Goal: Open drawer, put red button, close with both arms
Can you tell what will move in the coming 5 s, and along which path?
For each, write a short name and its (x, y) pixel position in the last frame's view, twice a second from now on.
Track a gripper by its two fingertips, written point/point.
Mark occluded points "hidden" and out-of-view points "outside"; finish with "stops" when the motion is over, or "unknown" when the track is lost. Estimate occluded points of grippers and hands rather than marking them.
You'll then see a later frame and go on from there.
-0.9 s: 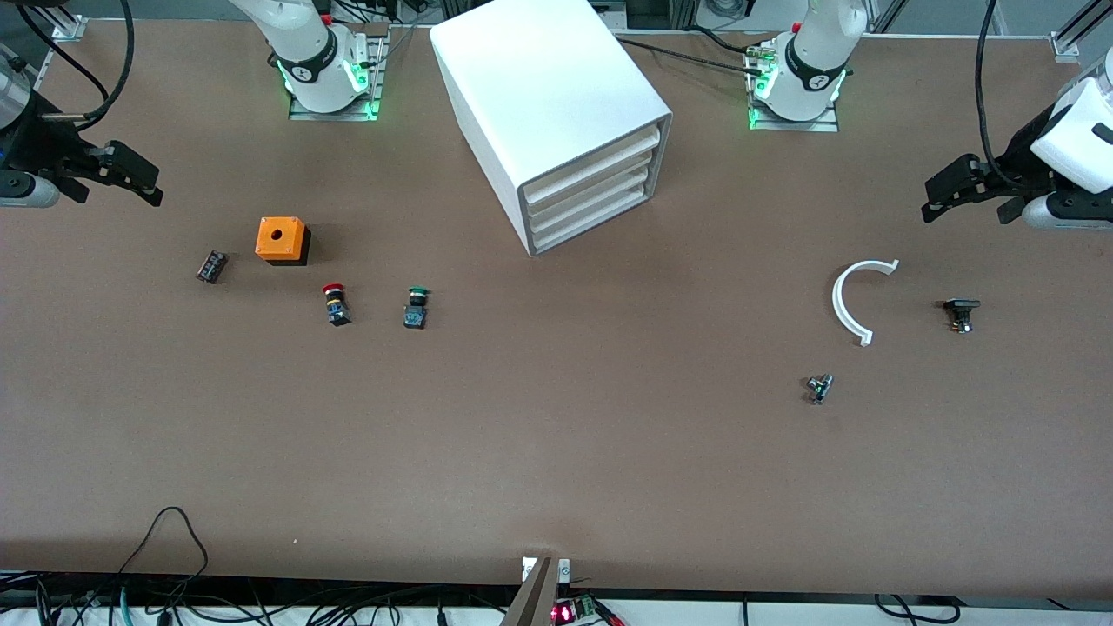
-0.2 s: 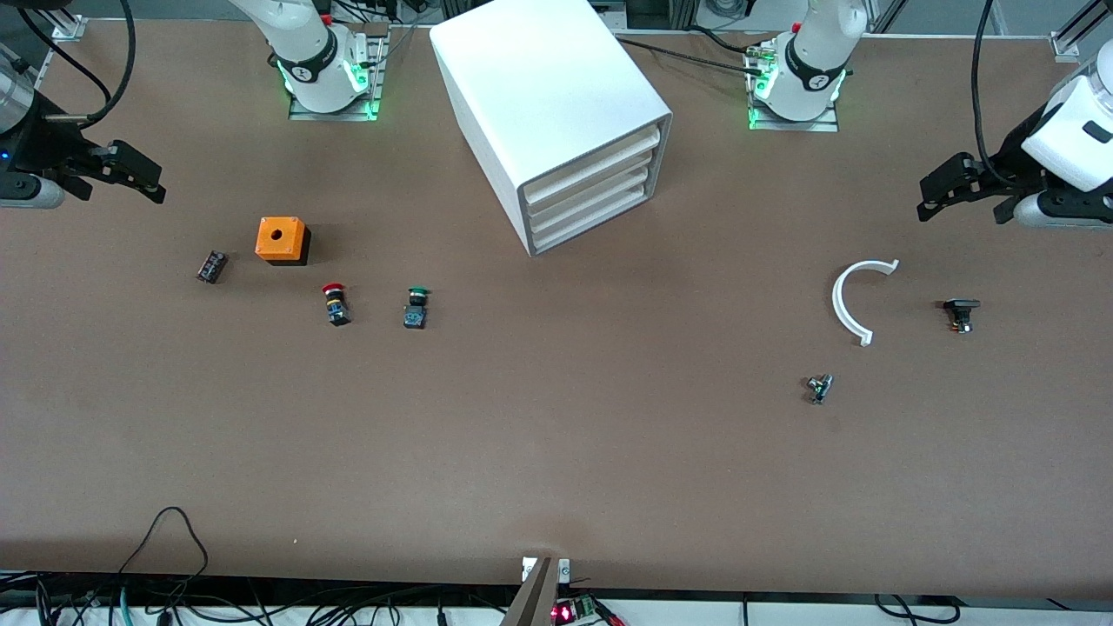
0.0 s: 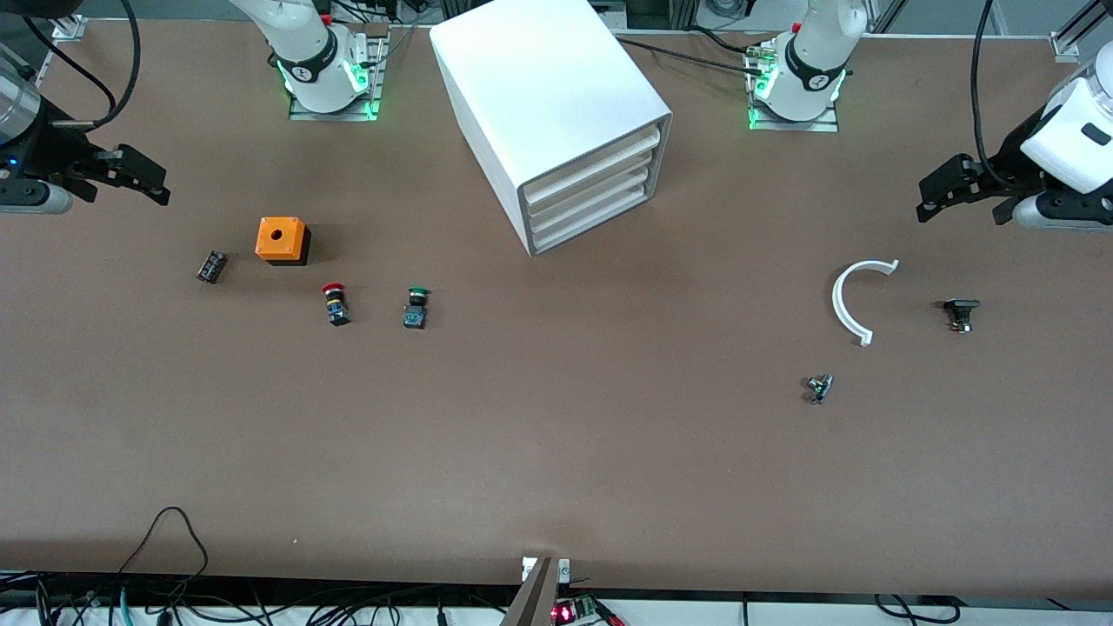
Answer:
red push button: (336, 304) (336, 304) (336, 304) (336, 304) (336, 304) (336, 304) (336, 304) (336, 304) (340, 311) (415, 301) (521, 257)
white drawer: (567, 125) (567, 125) (567, 125) (567, 125) (567, 125) (567, 125) (580, 151) (606, 203) (613, 217) stops
robot's left gripper: (921, 216)/(992, 219) (895, 234)/(962, 238) (735, 233)/(777, 242) (610, 199)/(645, 208) (605, 183)/(630, 192) (599, 174)/(622, 182) (601, 179)/(612, 183) (646, 250)/(656, 254) (690, 302)/(720, 309) (844, 299)/(889, 316) (969, 246)/(1039, 255)
robot's right gripper: (97, 197)/(164, 200) (124, 222)/(187, 224) (194, 279)/(251, 276) (269, 314)/(319, 307) (296, 320)/(341, 307) (316, 316)/(358, 303) (325, 312)/(355, 303) (334, 310)/(349, 305) (340, 322)/(356, 316) (414, 320)/(431, 308) (538, 261)/(545, 243)

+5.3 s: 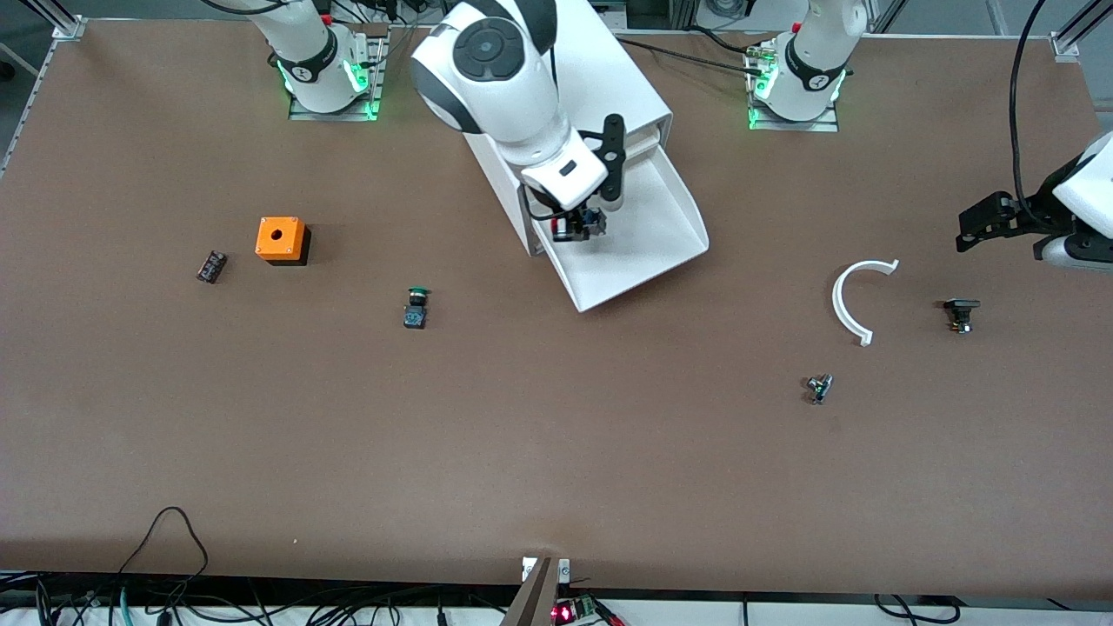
red push button: (576, 226) (596, 213) (606, 217) (606, 223) (607, 230) (607, 230) (607, 230) (596, 212) hidden hidden hidden
white drawer: (614, 219) (614, 219) (614, 219) (614, 219) (614, 219) (614, 219) (614, 219) (591, 175) (568, 128) stops
robot's left gripper: (960, 246)/(1032, 253) (957, 247)/(1028, 254) (958, 247)/(1029, 254) (955, 255)/(1027, 262) (826, 297)/(886, 292) (707, 309)/(754, 295) (663, 286)/(707, 271) (630, 248)/(676, 239) (599, 204)/(645, 202) (608, 222)/(656, 218) (722, 268)/(781, 270)
robot's right gripper: (582, 240)/(583, 222) (609, 223)/(605, 207) (615, 225)/(609, 210) (607, 255)/(598, 222) (557, 312)/(567, 263) (445, 332)/(497, 300) (346, 303)/(407, 312) (182, 292)/(245, 312) (111, 281)/(179, 284) (111, 263)/(178, 264) (95, 220)/(160, 222)

